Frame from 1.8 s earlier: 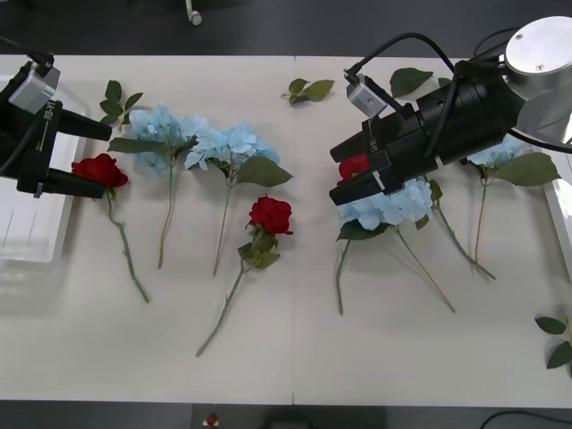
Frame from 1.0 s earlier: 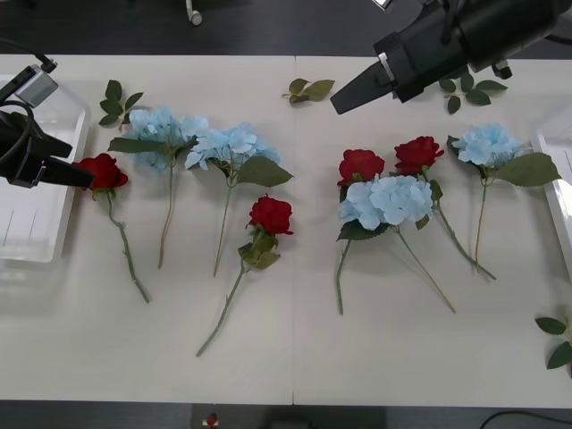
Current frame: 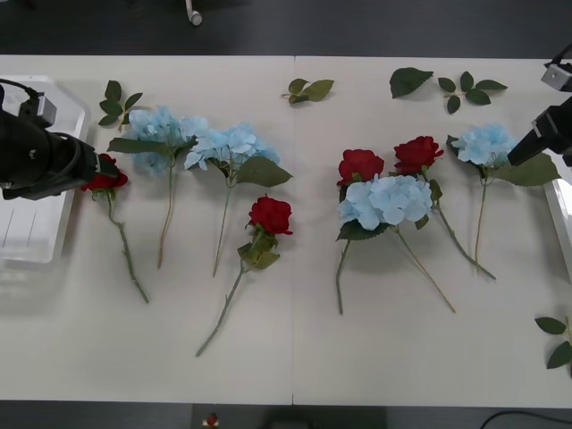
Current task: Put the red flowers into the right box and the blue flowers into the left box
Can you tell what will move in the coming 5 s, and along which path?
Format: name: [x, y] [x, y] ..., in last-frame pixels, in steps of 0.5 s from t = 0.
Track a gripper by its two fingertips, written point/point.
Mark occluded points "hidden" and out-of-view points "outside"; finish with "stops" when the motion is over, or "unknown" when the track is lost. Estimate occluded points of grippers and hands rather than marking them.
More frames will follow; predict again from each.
red rose: [109, 206] [109, 206] [109, 206] [109, 206] [109, 206] [110, 206] [110, 206] [110, 201] [107, 188] [105, 176] [79, 139]
blue hydrangea: [494, 174] [494, 174] [494, 174] [494, 174] [494, 174] [490, 174] [487, 174] [489, 162] [498, 135] [508, 107] [496, 64]
robot's left gripper: [111, 172]/[62, 188] [111, 196]/[64, 213] [114, 205]/[69, 222] [121, 205]/[76, 221] [140, 213]/[96, 229] [140, 216]/[96, 233] [130, 222]/[112, 229] [132, 225]/[114, 231] [124, 225]/[123, 225] [105, 193]/[104, 194] [74, 166]/[73, 166]
robot's right gripper: [516, 159]/[565, 161] [485, 161]/[537, 163] [473, 171]/[522, 173] [457, 181]/[503, 186] [453, 189]/[498, 194] [459, 190]/[504, 197] [464, 192]/[482, 195] [473, 191]/[474, 191] [504, 173]/[504, 173] [501, 137]/[501, 137] [478, 96]/[478, 96]

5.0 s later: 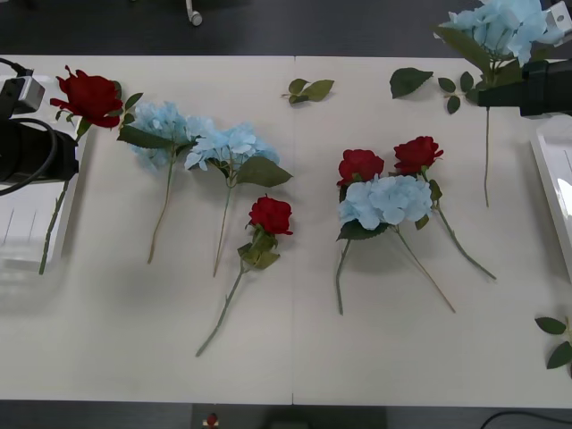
red rose: [79, 139] [118, 105] [140, 75] [227, 72] [271, 73] [297, 75] stops
blue hydrangea: [496, 64] [490, 80] [529, 127] [528, 149] [517, 167] [508, 181] stops
robot's left gripper: [74, 166]/[73, 166] [122, 148]/[121, 148] [153, 126]/[153, 126] [240, 115]/[240, 115] [288, 99]/[288, 99] [306, 105]/[306, 105] stops
robot's right gripper: [478, 96]/[478, 96] [471, 119]/[472, 119] [521, 158]/[522, 158] [530, 176]/[530, 176] [510, 191]/[540, 184] [500, 180]/[521, 166] [476, 162]/[473, 144] [425, 200]/[411, 173] [352, 231]/[353, 195] [292, 215]/[305, 179] [261, 204]/[280, 171]

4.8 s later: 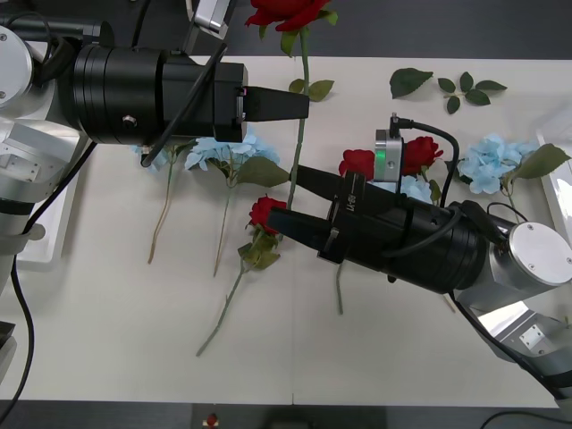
red rose: [297, 75] [297, 76] [302, 77] [328, 77] [390, 75] [501, 80] [565, 94] hidden hidden hidden hidden
robot's left gripper: [306, 105]/[306, 105] [306, 105]/[306, 105] [308, 105]/[304, 104] [311, 106]/[302, 104] [288, 112]/[273, 106] [206, 136]/[177, 126] [171, 163]/[127, 150] [166, 191]/[120, 177] [174, 187]/[129, 179] [187, 192]/[144, 181] [192, 203]/[150, 194]
robot's right gripper: [267, 207]/[287, 170] [263, 192]/[271, 180] [269, 183]/[269, 182] [282, 183]/[283, 183] [392, 174]/[393, 174] [515, 173]/[515, 173] outside outside outside outside outside

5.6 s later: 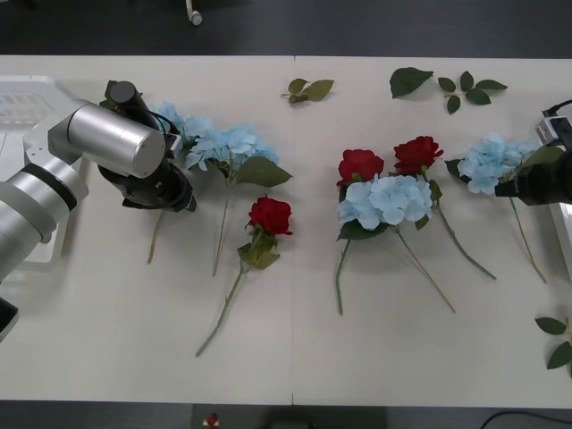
blue hydrangea: [508, 181] [508, 181] [508, 181] [507, 181] [502, 179] [496, 159] [503, 89] [434, 54] [338, 36] [239, 31] [210, 29]
blue hydrangea: [164, 158] [166, 159] [167, 159] [172, 150] [142, 104] [57, 68] [5, 50] [8, 102] [12, 130] [16, 139] [16, 139]
robot's left gripper: [192, 206]/[150, 197] [185, 204]/[160, 199] [182, 204]/[172, 202] [175, 199]/[175, 199] [132, 153]/[132, 153] [29, 124]/[29, 124] outside outside outside [14, 161]/outside [2, 128]/outside
robot's right gripper: [500, 190]/[545, 185] [474, 193]/[517, 187] [477, 206]/[519, 198] [477, 215]/[518, 206] [496, 211]/[501, 210] [496, 187]/[497, 187] [492, 125]/[492, 125] [408, 85]/[408, 85] [307, 59]/[307, 59] [202, 44]/[202, 44] [177, 44]/[177, 44]

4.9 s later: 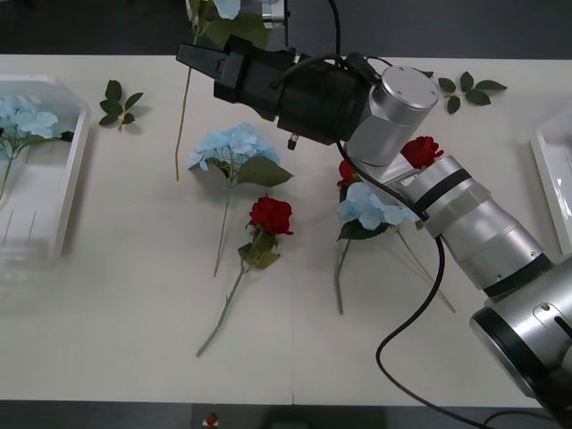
blue hydrangea: [210, 29] [209, 29] [208, 29] [208, 29] [208, 29] [209, 29] [213, 32] [71, 19] [30, 41] [14, 72] [2, 101]
robot's left gripper: outside [41, 125]/[57, 110] [116, 150]/[145, 139] [171, 160]/[197, 151] [186, 155]/[187, 155] [187, 155]/[187, 155] [181, 151]/[182, 151] [68, 107]/[68, 107] outside outside outside
robot's right gripper: [177, 43]/[177, 43] [174, 44]/[174, 44] [174, 44]/[174, 44] [173, 44]/[173, 44] [172, 42]/[173, 42] [170, 41]/[175, 44] [161, 34]/[183, 48] [224, 64]/[240, 62] [328, 129]/[351, 118] [415, 166]/[446, 149] [472, 168]/[509, 152]

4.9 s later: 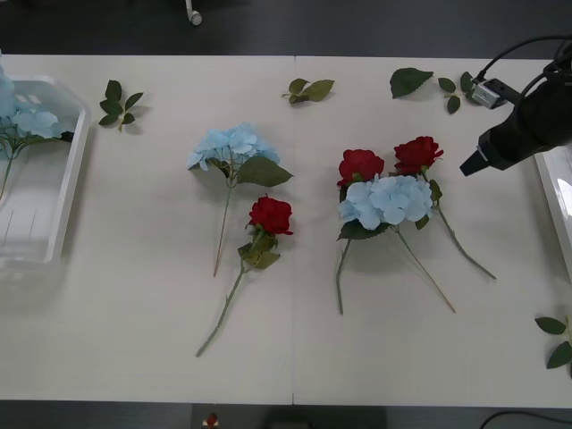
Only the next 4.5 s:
blue hydrangea: [2, 97] [5, 121] [3, 127] stops
red rose with leaves: [432, 189] [432, 189] [432, 189] [432, 189] [432, 189] [447, 176] [463, 163] [500, 146] hidden hidden
robot's left gripper: outside outside outside outside [1, 171]/outside [141, 193]/[89, 182] [212, 229]/[159, 219] [241, 212]/[191, 208] [233, 207]/[188, 199] [243, 223]/[200, 210]
robot's right gripper: [466, 169]/[502, 152] [436, 175]/[472, 158] [426, 202]/[457, 182] [432, 206]/[460, 186] [424, 208]/[447, 189] [434, 204]/[440, 198] [440, 197]/[441, 197] [533, 153]/[533, 153] outside outside

